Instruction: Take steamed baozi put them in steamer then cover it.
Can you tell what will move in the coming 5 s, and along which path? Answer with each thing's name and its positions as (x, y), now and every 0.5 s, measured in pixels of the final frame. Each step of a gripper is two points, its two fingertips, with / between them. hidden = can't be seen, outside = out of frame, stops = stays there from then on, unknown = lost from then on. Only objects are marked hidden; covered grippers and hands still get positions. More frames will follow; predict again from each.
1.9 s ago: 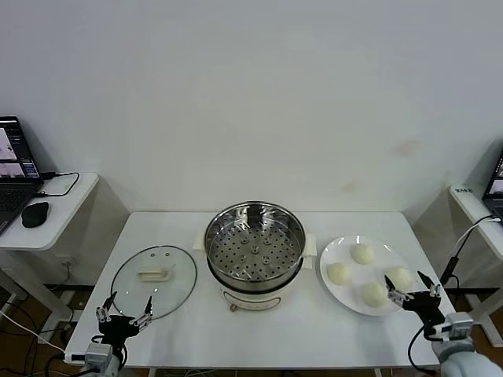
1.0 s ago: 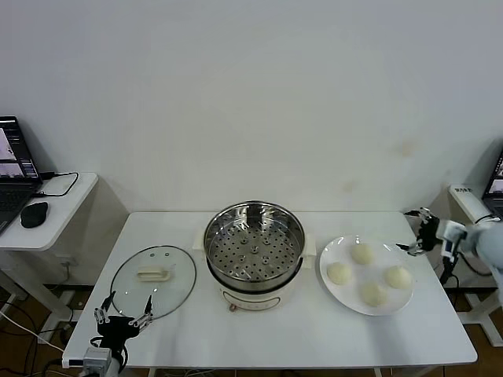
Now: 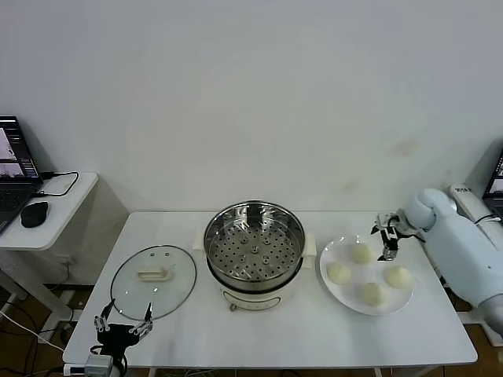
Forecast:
white steamed bun: (362, 254) (362, 254) (362, 254) (362, 252) (360, 236) (327, 221) (285, 207) (260, 203) (255, 210) (253, 223) (252, 226)
robot's right gripper: (371, 235)/(376, 260) (367, 241)/(371, 265) (367, 244)/(370, 266) (367, 245)/(369, 261) (363, 222)/(365, 240) (322, 185)/(327, 203) (270, 189)/(285, 206) (249, 197)/(269, 205) (248, 207)/(268, 213) (245, 220)/(264, 226) (241, 218)/(265, 228)

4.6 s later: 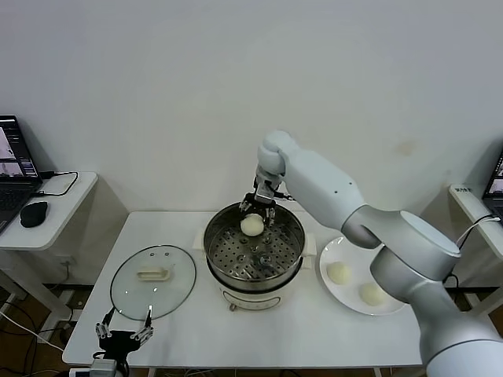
white steamed bun: (339, 273) (339, 273) (339, 273) (339, 273) (339, 273) (339, 273) (339, 273) (339, 272) (339, 271) (339, 270) (327, 236)
robot's left gripper: (115, 306)/(150, 309) (115, 308)/(150, 310) (115, 307)/(150, 310) (120, 304)/(155, 308) (120, 307)/(154, 311) (121, 309)/(155, 313) (124, 310)/(158, 315) (126, 312)/(159, 317) (127, 312)/(160, 317) (127, 311)/(160, 316) (125, 307)/(159, 311)
robot's right gripper: (245, 221)/(264, 227) (240, 217)/(266, 227) (252, 191)/(273, 212) (322, 184)/(331, 213) (352, 224)/(357, 251) (347, 252)/(352, 278) (345, 260)/(349, 286) (342, 261)/(346, 287) (340, 261)/(343, 286) (342, 260)/(344, 280) (339, 225)/(341, 246)

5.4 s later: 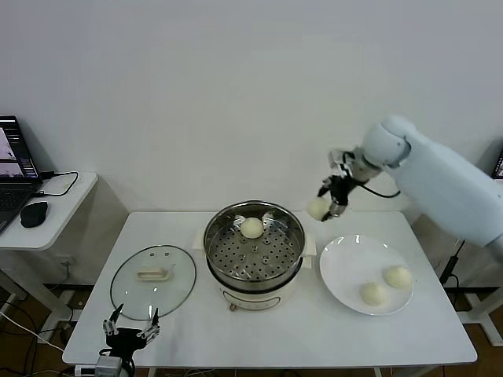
white steamed bun: (318, 208) (268, 210) (238, 226) (229, 239) (224, 247) stops
robot's left gripper: (123, 304)/(157, 308) (117, 303)/(152, 306) (116, 297)/(151, 300) (119, 296)/(154, 298) (121, 295)/(157, 297) (126, 294)/(161, 296) (125, 297)/(161, 300) (127, 302)/(162, 305) (128, 305)/(162, 309) (128, 309)/(162, 312) (130, 310)/(164, 314)
robot's right gripper: (311, 195)/(315, 217) (263, 205)/(267, 227) (236, 220)/(241, 240) (225, 234)/(230, 254) (223, 235)/(229, 260) (237, 211)/(244, 237) (302, 206)/(312, 234) (352, 248)/(364, 276) (366, 270)/(377, 298) (371, 277)/(381, 304) (372, 280)/(381, 307)

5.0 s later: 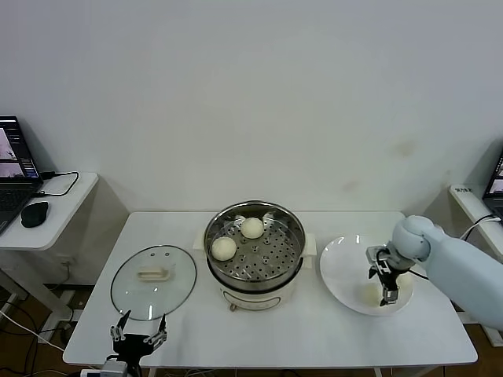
white steamed bun: (373, 294) (373, 294) (371, 280) (356, 264) (321, 243) (285, 222) (264, 227) (254, 247) (252, 263) (248, 267) (248, 267)
robot's left gripper: (130, 310)/(164, 314) (130, 310)/(164, 313) (132, 309)/(166, 313) (133, 306)/(166, 310) (128, 303)/(162, 306) (123, 304)/(158, 306) (123, 304)/(158, 306) (120, 303)/(156, 304) (122, 302)/(157, 303) stops
robot's right gripper: (372, 280)/(381, 307) (374, 284)/(382, 307) (377, 277)/(383, 298) (361, 241)/(366, 261) (325, 199)/(330, 220) (276, 199)/(289, 219) (253, 225)/(275, 238) (242, 247)/(266, 251) (239, 265)/(264, 266) (232, 266)/(263, 267) (246, 221)/(275, 235)

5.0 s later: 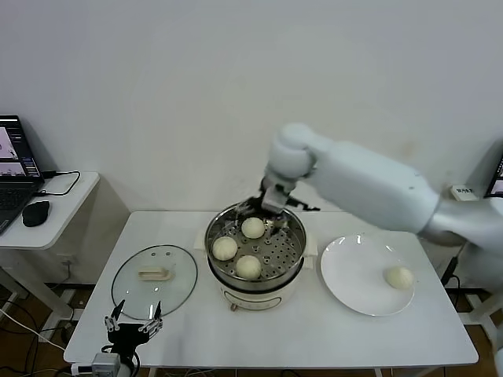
white steamed bun: (398, 277) (398, 277) (398, 277) (398, 277) (398, 277) (399, 277) (399, 276) (397, 266) (359, 231) (311, 216) (285, 228)
robot's left gripper: (124, 299)/(159, 301) (130, 296)/(164, 299) (131, 302)/(165, 305) (132, 305)/(165, 308) (134, 307)/(167, 311) (134, 307)/(167, 311) (135, 307)/(168, 311) (135, 305)/(168, 309) (130, 300)/(164, 303) (124, 294)/(158, 297) (122, 291)/(157, 293)
robot's right gripper: (246, 221)/(275, 235) (333, 195)/(347, 223) (388, 226)/(395, 254) (397, 255)/(404, 282) (396, 263)/(402, 289) (395, 264)/(402, 289) (396, 266)/(401, 288) (397, 259)/(401, 279) (358, 221)/(361, 241) (308, 203)/(313, 223) (282, 221)/(288, 240)

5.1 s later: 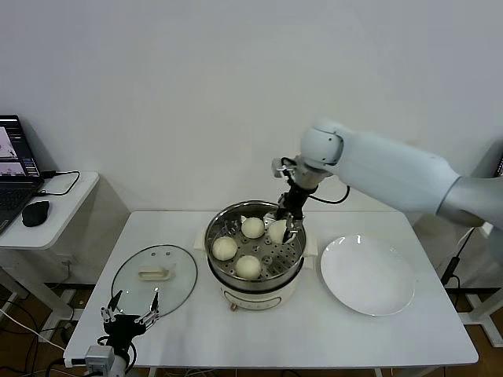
robot's left gripper: (121, 290)/(157, 292) (122, 288)/(157, 290) (123, 289)/(158, 290) (124, 288)/(159, 289) (126, 288)/(161, 289) (129, 288)/(164, 287) (123, 279)/(159, 282) (119, 267)/(146, 282) (133, 262)/(147, 281) (140, 263)/(149, 282) (142, 256)/(148, 275)
robot's right gripper: (280, 223)/(285, 242) (275, 228)/(280, 246) (275, 233)/(279, 251) (277, 226)/(282, 250) (275, 189)/(275, 216) (306, 138)/(288, 164) (369, 168)/(340, 180) (396, 219)/(366, 223) (401, 239)/(372, 239) (404, 248)/(374, 248) (406, 252)/(376, 252)

